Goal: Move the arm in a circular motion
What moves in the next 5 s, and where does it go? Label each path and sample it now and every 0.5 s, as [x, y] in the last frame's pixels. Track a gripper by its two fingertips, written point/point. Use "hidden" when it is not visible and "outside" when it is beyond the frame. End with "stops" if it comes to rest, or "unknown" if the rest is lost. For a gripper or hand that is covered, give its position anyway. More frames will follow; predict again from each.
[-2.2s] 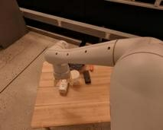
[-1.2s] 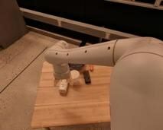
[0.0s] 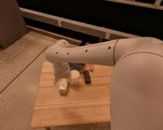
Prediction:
robot's right gripper: [58, 83]/[74, 82] [70, 70]/[85, 70] [79, 56]/[94, 56] [70, 51]/[84, 49] [57, 51]/[70, 47] [50, 57]/[64, 52] [48, 70]/[63, 65] [53, 76]/[69, 72] [76, 73]/[92, 77] [89, 66]/[104, 70] [92, 57]/[107, 60]

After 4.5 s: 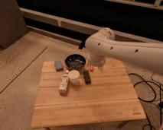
robot's right gripper: [89, 66]/[104, 70] [92, 57]/[107, 60] [84, 52]/[98, 52] [69, 51]/[83, 50] [56, 55]/[70, 53] [51, 67]/[65, 64] [60, 79]/[75, 78] [79, 73]/[94, 76] [77, 60]/[93, 61] [62, 58]/[77, 56] [44, 61]/[59, 57]

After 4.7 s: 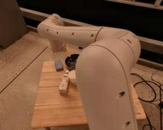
robot's right gripper: [55, 59]/[69, 56] [39, 65]/[54, 60] [40, 77]/[55, 72] [53, 80]/[69, 77] [73, 75]/[89, 76] [86, 66]/[101, 68] [79, 56]/[95, 55] [58, 58]/[72, 54] [39, 68]/[54, 61] [38, 76]/[53, 71] [52, 81]/[68, 78]

